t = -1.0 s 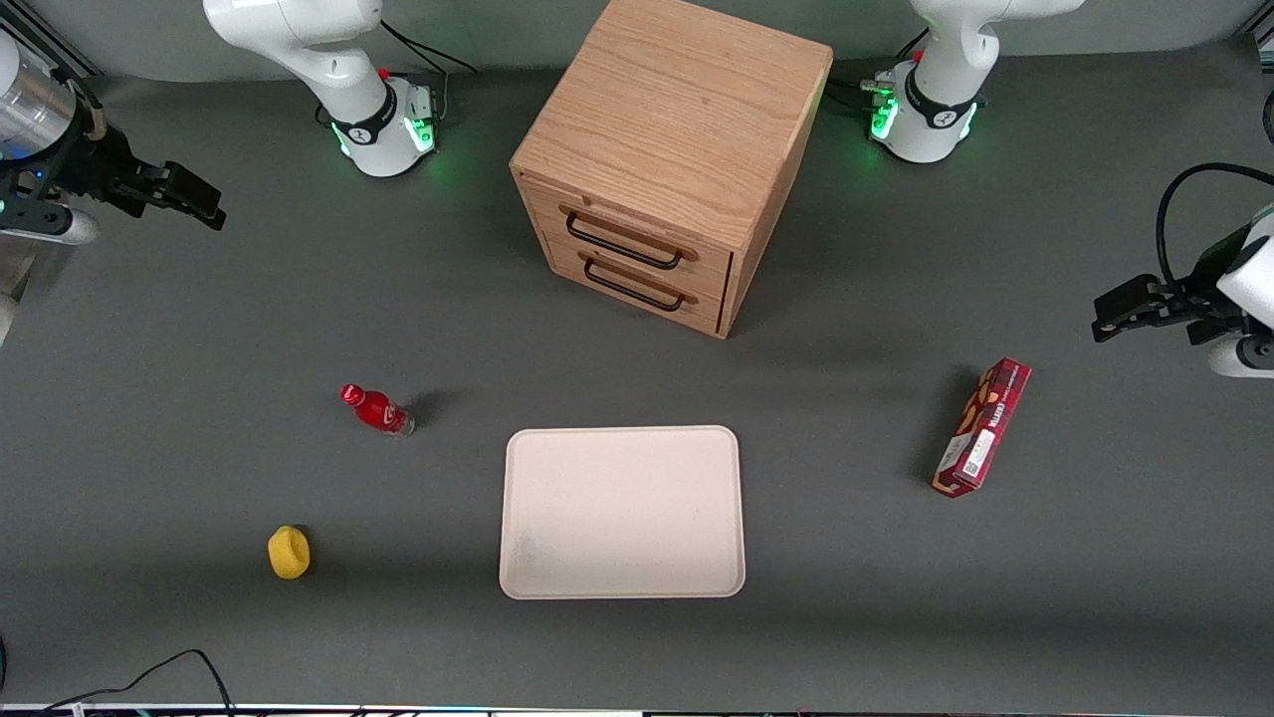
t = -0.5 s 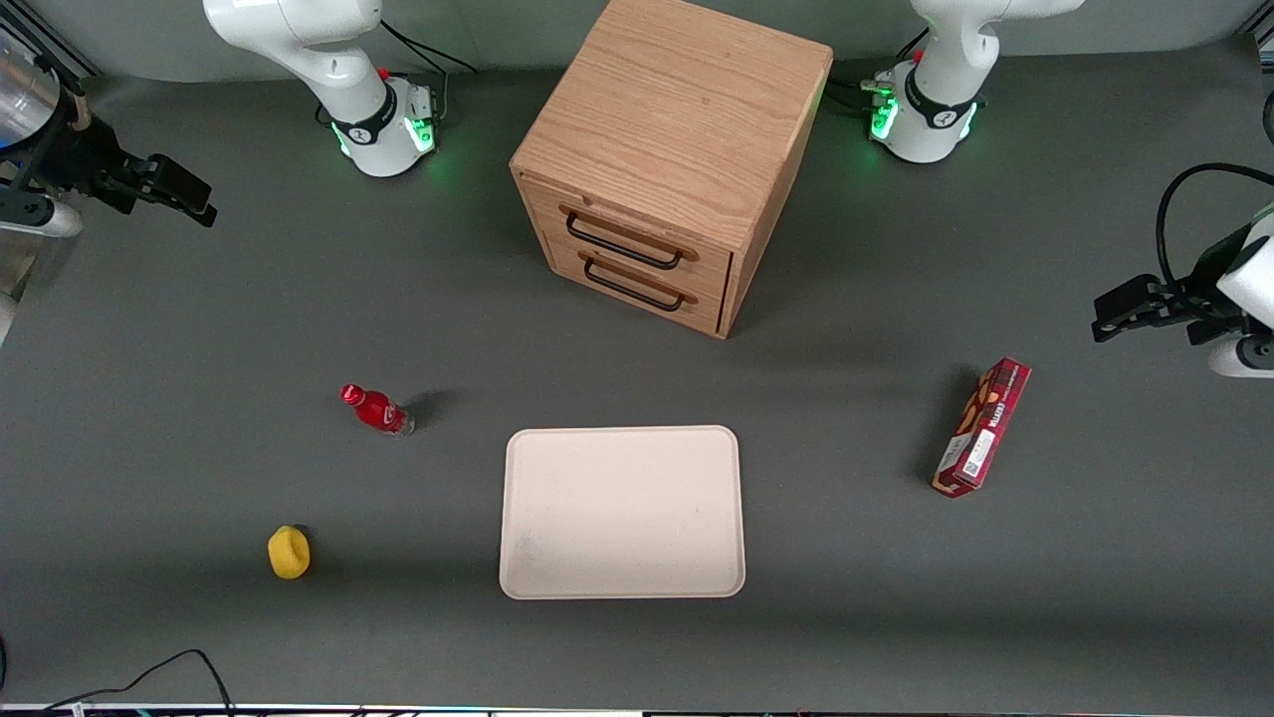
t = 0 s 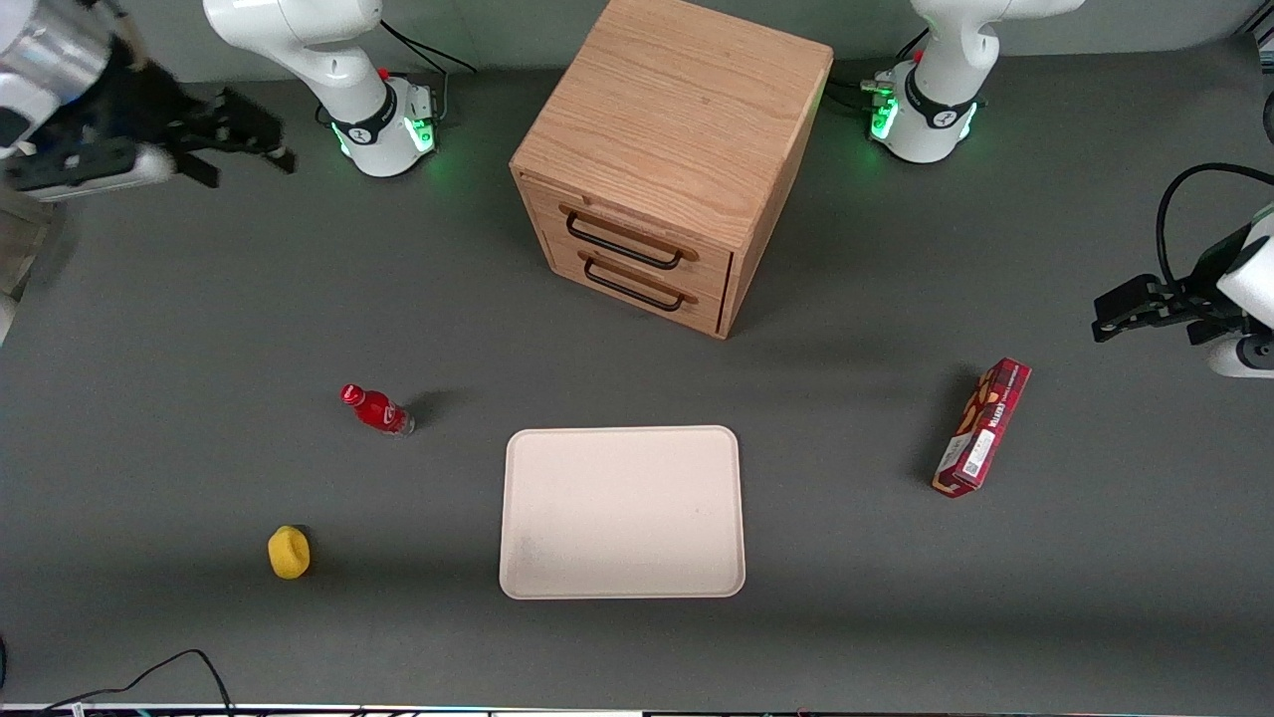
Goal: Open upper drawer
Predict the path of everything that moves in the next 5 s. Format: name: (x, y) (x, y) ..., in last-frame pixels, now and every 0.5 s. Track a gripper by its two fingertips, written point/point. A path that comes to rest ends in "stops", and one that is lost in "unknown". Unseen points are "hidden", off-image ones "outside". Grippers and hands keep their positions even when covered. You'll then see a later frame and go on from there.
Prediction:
wooden upper drawer with black handle: (661, 159) (661, 159) (661, 159) (661, 159) (660, 160) (658, 168) (636, 211) (617, 250) (603, 280) (593, 301) (589, 310)
gripper: (221, 180)/(291, 167) (410, 206)/(461, 147) (545, 244)/(574, 180) (576, 287)/(604, 229) (599, 290)/(625, 234) (596, 303)/(621, 248) (572, 363)/(601, 309) (540, 402)/(568, 346) (518, 434)/(543, 376) (513, 465)/(539, 405) (500, 504)/(518, 436)

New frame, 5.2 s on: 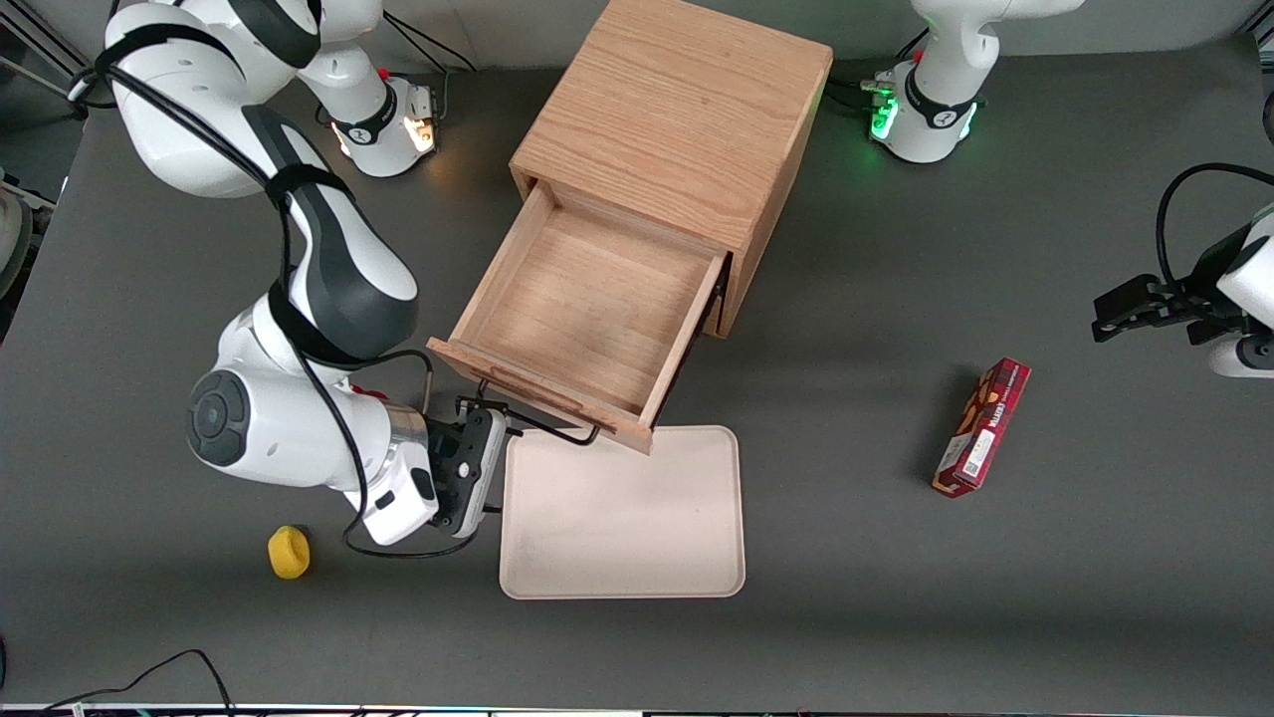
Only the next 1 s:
gripper: (498, 505)/(519, 436) (409, 340)/(471, 282) (149, 274)/(225, 253)

